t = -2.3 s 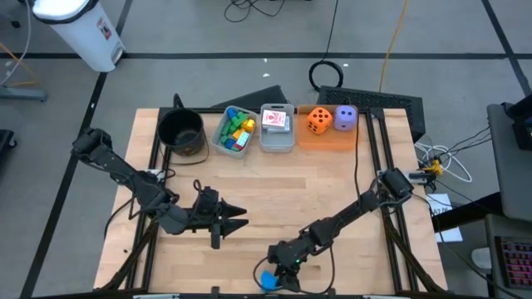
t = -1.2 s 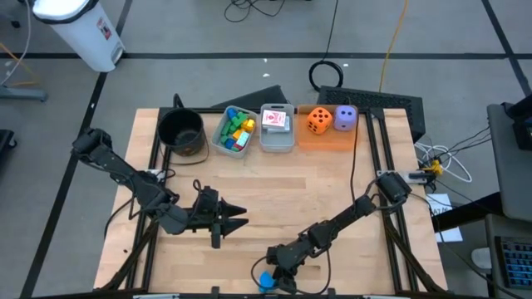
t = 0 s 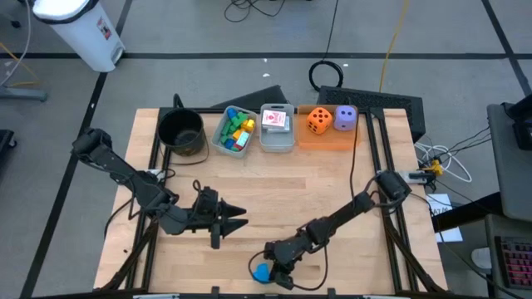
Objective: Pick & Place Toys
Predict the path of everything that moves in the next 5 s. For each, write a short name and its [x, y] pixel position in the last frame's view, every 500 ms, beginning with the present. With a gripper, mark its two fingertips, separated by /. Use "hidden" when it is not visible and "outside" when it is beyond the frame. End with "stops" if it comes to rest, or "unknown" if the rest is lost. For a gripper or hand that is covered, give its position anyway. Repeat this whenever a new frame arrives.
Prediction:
blue toy block: [262, 272] [254, 263] [250, 223] [251, 186] [250, 169] [250, 162] [248, 157] [246, 154] [242, 146] [237, 138] [238, 131]
robot's left gripper: [247, 212]/[249, 222] [247, 212]/[249, 222] [239, 189]/[239, 200] [235, 167]/[237, 179] [244, 150]/[247, 162] [247, 149]/[249, 159] [248, 148]/[250, 159] [249, 151]/[250, 162] [249, 152]/[250, 159] [248, 149]/[249, 156] [238, 129]/[241, 134]
robot's right gripper: [270, 280]/[270, 280] [261, 269]/[261, 269] [256, 234]/[256, 234] [254, 196]/[254, 196] [253, 179]/[253, 179] [254, 170]/[254, 170] [252, 165]/[252, 165] [252, 161]/[252, 161] [252, 161]/[252, 161] [256, 159]/[254, 153] [273, 149]/[269, 143]

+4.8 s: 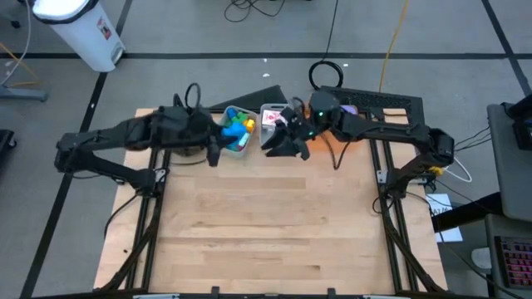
robot's left gripper: [237, 131]/[240, 138] [240, 129]/[245, 133] [238, 130]/[243, 133] [238, 130]/[244, 134] [242, 131]/[247, 134] [240, 131]/[246, 135] [238, 130]/[248, 135] [240, 111]/[247, 115] [237, 97]/[238, 99] [218, 125]/[218, 126] [192, 129]/[192, 130]
robot's right gripper: [266, 155]/[262, 150] [293, 143]/[293, 134] [309, 154]/[311, 146] [313, 151]/[315, 145] [313, 149]/[315, 143] [313, 149]/[315, 143] [313, 149]/[315, 143] [313, 148]/[315, 141] [335, 133]/[335, 132] [345, 140]/[345, 140] [351, 144]/[351, 144]

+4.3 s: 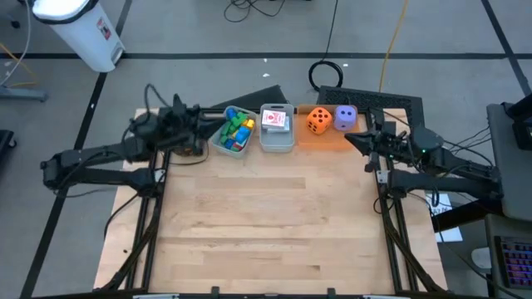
robot's left gripper: [228, 118]/[228, 118] [202, 129]/[202, 129] [179, 130]/[179, 130] [188, 139]/[188, 140] [200, 142]/[200, 142] [206, 150]/[207, 150] stops
robot's right gripper: [343, 135]/[343, 135] [351, 143]/[351, 143] [343, 144]/[343, 144] [338, 147]/[338, 147] [336, 149]/[336, 149] [334, 153]/[334, 153] stops

